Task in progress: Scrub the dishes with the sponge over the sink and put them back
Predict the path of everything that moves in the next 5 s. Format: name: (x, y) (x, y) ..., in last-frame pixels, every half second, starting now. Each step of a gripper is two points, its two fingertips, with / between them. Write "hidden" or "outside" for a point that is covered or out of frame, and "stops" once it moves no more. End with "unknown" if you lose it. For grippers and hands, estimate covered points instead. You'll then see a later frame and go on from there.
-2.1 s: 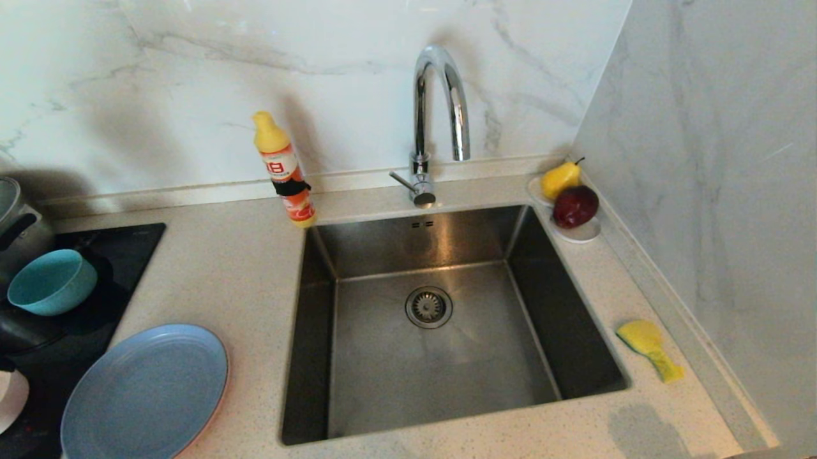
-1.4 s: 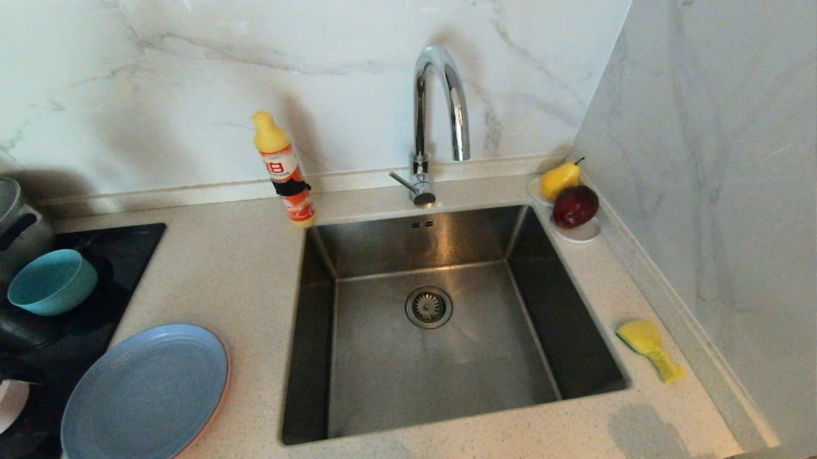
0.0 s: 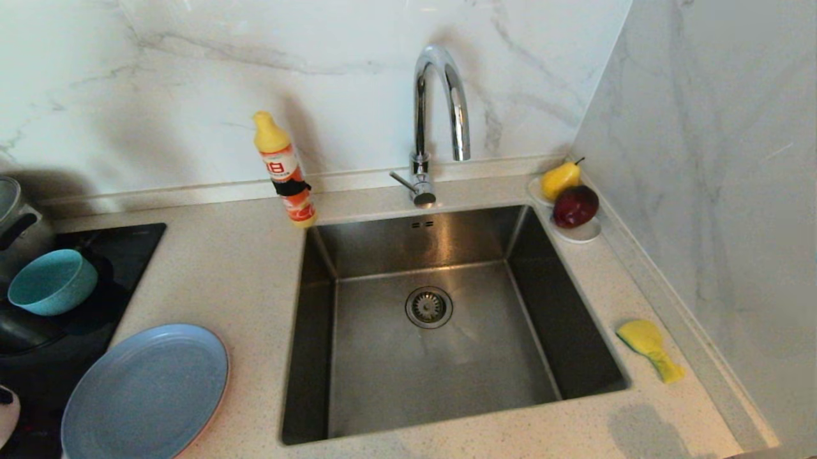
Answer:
pink bowl: (0, 427) (9, 418) (18, 408) (18, 408) (18, 408) (18, 409) (15, 412) (0, 425) (0, 419) (15, 404) (61, 383)
robot's left gripper: (1, 402)/(2, 402) (4, 376)/(5, 375) (27, 357)/(32, 355) outside/(48, 358) outside/(62, 366) (3, 418)/(75, 374) (17, 417)/(66, 386) (36, 403)/(37, 403) (26, 396)/(27, 395) (11, 375)/(12, 375) (87, 341)/(88, 341)

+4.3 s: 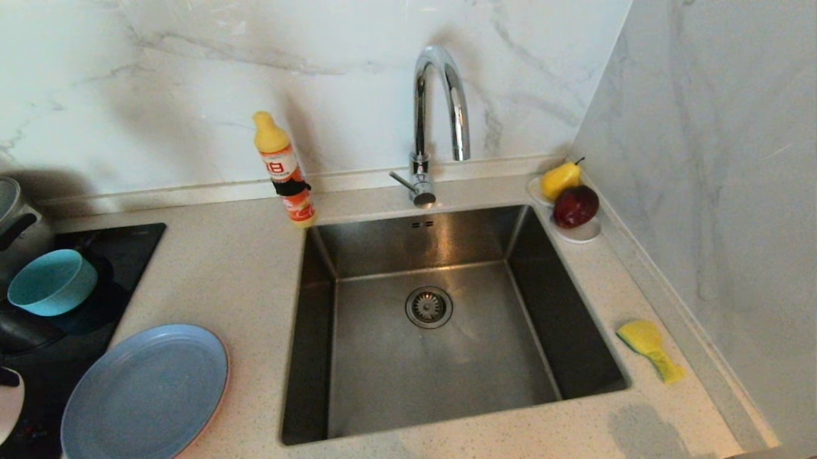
pink bowl: (0, 411) (46, 390) (91, 370) (127, 353) (125, 352) (124, 352) (126, 371) (126, 381) (131, 371) stops
robot's left gripper: (8, 386)/(9, 385) (59, 347)/(60, 347) (136, 333)/(137, 332) (171, 333)/(171, 333) (174, 341)/(175, 340) (162, 334)/(163, 334) (166, 357)/(167, 357) (163, 363)/(172, 361) (140, 346)/(190, 326) (113, 280)/(131, 271) (67, 243)/(68, 243)

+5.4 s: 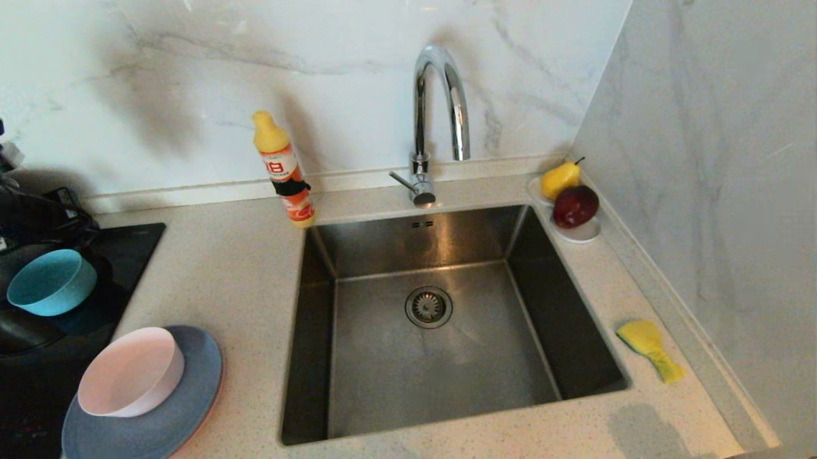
teal bowl: (52, 282) (52, 282) (52, 282) (52, 282) (58, 284) (65, 287) (72, 290) (91, 323) (102, 345) (104, 354) (102, 365)
robot's left gripper: (56, 240)/(91, 227) (62, 254)/(116, 234) (63, 265)/(122, 241) (69, 278)/(129, 253) (87, 271)/(111, 261) (90, 258)/(92, 257) (105, 258)/(106, 257) (144, 293)/(146, 292) (145, 321)/(147, 320) (151, 323)/(153, 322) (140, 332)/(142, 331)

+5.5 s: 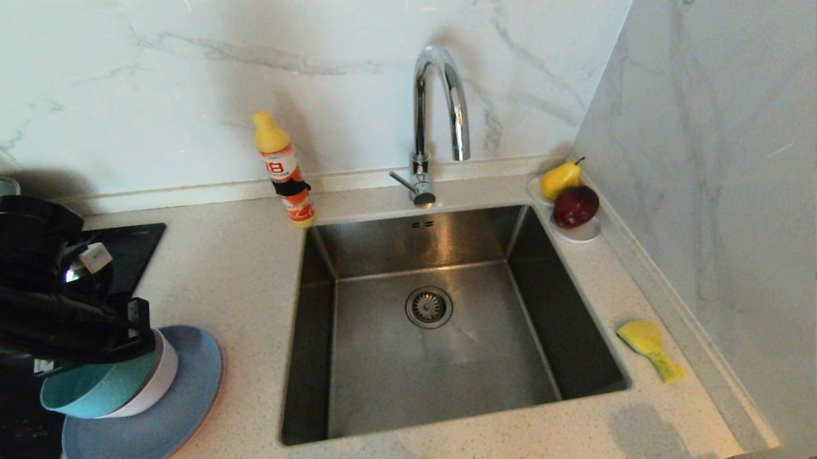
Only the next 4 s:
teal bowl: (98, 380) (104, 376) (112, 371) (116, 370) stops
robot's left gripper: (145, 348)/(147, 347) (148, 343)/(150, 342) (141, 341)/(164, 333) (112, 307)/(169, 285) (141, 200)/(142, 200) (64, 159)/(65, 158) outside outside outside

